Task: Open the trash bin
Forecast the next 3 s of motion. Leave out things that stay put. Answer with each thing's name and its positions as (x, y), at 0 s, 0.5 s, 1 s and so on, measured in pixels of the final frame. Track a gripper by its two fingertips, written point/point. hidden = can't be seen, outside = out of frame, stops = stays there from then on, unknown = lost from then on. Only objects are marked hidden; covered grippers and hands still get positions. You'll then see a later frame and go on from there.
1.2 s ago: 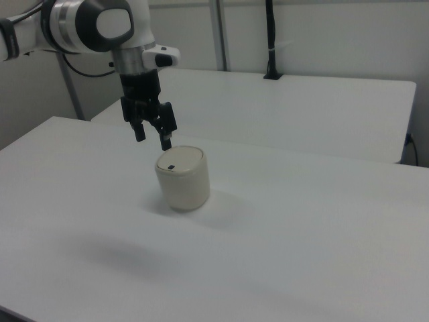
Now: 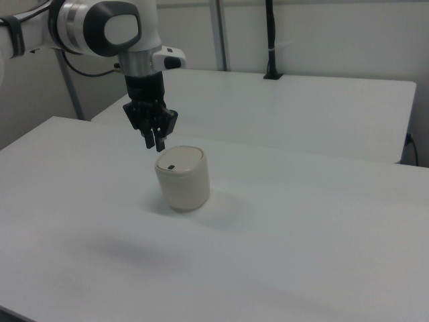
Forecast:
gripper: (161, 150)/(151, 147) (161, 139)/(161, 139) (167, 155)/(167, 155) (169, 165)/(169, 165) (169, 168)/(169, 167) (169, 167)/(168, 167) (163, 156)/(148, 154)

